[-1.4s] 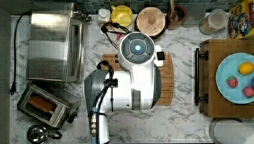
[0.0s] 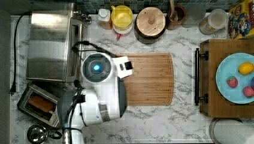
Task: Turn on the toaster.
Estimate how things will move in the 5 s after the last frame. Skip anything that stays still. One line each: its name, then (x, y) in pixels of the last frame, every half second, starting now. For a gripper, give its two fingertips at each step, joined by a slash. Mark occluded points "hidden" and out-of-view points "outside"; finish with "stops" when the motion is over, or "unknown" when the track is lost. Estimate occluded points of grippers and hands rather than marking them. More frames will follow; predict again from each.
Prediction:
robot gripper: (100, 77)/(114, 73) (82, 98)/(88, 96) (72, 111)/(76, 109) (66, 118)/(69, 117) (65, 120)/(67, 120) (63, 123)/(65, 122) (64, 123)/(67, 123) (70, 121)/(72, 121) (74, 119)/(76, 119) (76, 117)/(78, 117) (79, 115)/(81, 115)

